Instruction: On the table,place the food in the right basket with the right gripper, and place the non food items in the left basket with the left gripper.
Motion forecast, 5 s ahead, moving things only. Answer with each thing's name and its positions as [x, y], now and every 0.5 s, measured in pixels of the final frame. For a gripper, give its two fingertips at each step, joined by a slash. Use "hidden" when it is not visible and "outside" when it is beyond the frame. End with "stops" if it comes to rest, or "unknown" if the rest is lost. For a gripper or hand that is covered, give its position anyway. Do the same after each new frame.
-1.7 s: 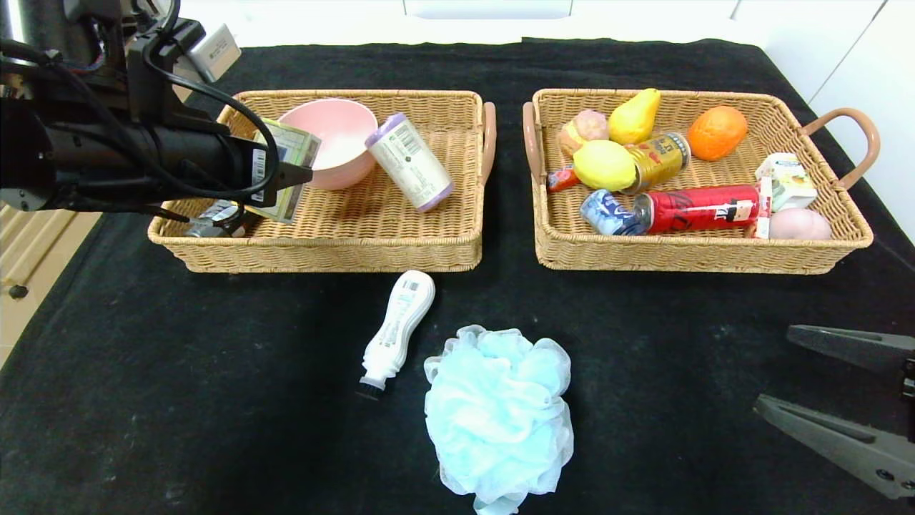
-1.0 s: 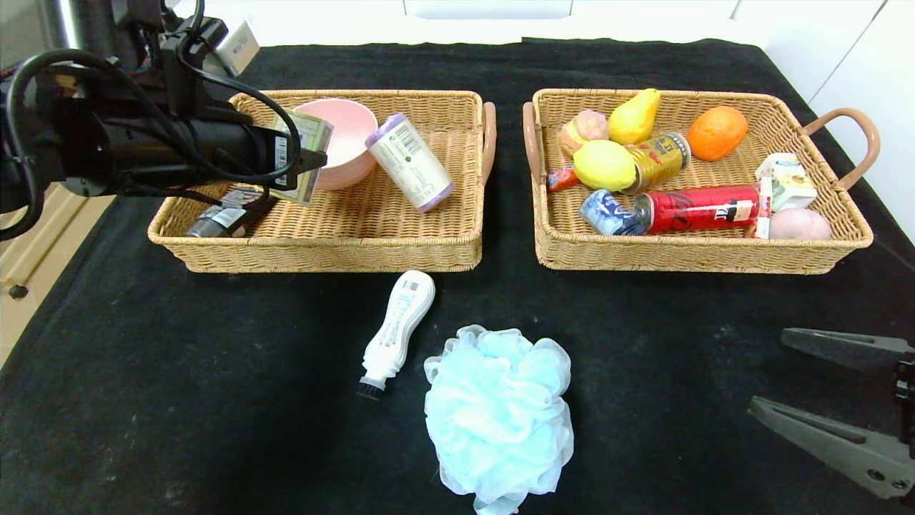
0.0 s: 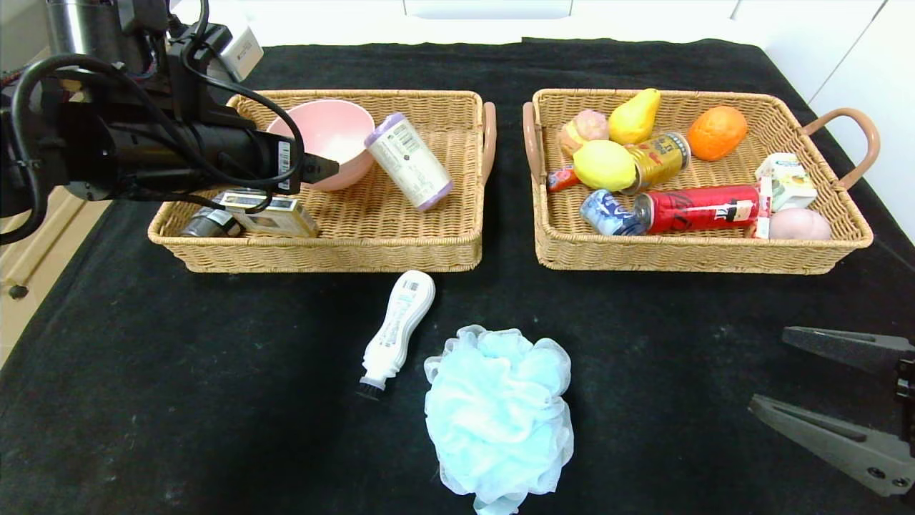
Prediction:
white bottle with black brush tip: [397, 330] [397, 330] [397, 330] [397, 330] [397, 330] [397, 330] [394, 328] [393, 328] [393, 328] [374, 305] [345, 253]
robot's left gripper: [269, 152]/[337, 166] [316, 195]/[387, 214] [331, 246]/[408, 275] [347, 293]/[423, 319] [355, 303]/[429, 330] [362, 306]/[435, 332] [379, 316]/[416, 330] [386, 320]/[409, 328] [386, 319]/[409, 328] [367, 299]/[392, 308] [338, 245]/[366, 252]

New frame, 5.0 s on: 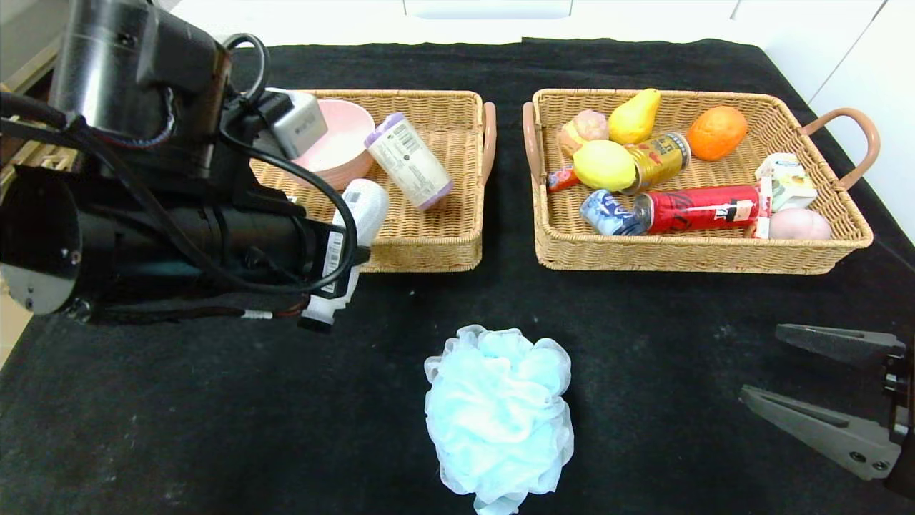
white bottle with black brush tip: [345, 253] [343, 177] [351, 166] [361, 171] [365, 177] [365, 183] stops
purple roll with white label: [409, 162] [409, 162] [409, 162] [409, 162] [414, 158] [423, 154] stops
robot's left gripper: [338, 245]/[366, 252] [332, 169]/[360, 172] [342, 154]/[367, 156] [347, 145]/[372, 146] [335, 148]/[390, 151] [349, 158]/[420, 166] [393, 208]/[472, 229] [429, 273]/[514, 318] [442, 319]/[524, 389] [449, 354]/[526, 436] [459, 370]/[532, 448]

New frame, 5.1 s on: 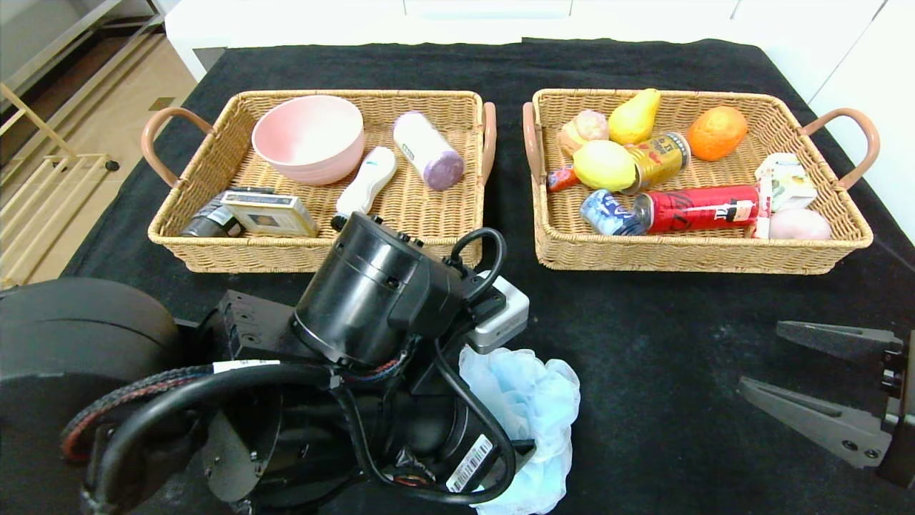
light blue bath pouf: [509, 432] [506, 425] [500, 423] [494, 420] [485, 401] [458, 330] [414, 232] [370, 142] [366, 121] [375, 151] [383, 168]
robot's left gripper: [461, 372]/[532, 448] [468, 368]/[538, 437] [486, 389]/[514, 417] [490, 391]/[509, 410] [486, 380]/[506, 398] [453, 310]/[473, 323] [407, 208]/[427, 214] [364, 118]/[383, 119] [359, 97]/[378, 97] [370, 134]/[386, 134] [358, 143]/[405, 144]

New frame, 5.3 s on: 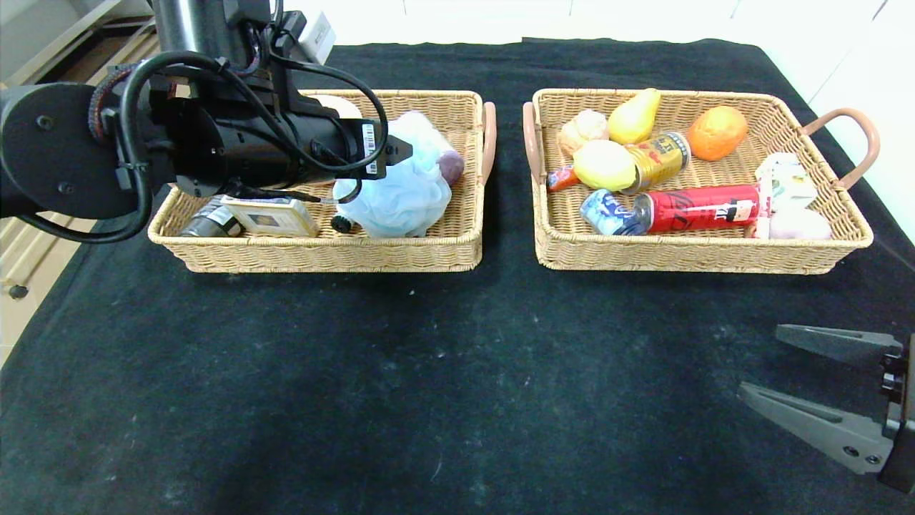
robot's left gripper: [352, 147]/[412, 149] [332, 153]/[403, 156] [272, 172]/[357, 180] [120, 231]/[228, 247] outside outside outside outside outside outside outside
robot's right gripper: [750, 398]/[778, 338] [776, 392]/[803, 328] [785, 368]/[818, 315] [879, 372]/outside outside outside outside outside outside outside outside

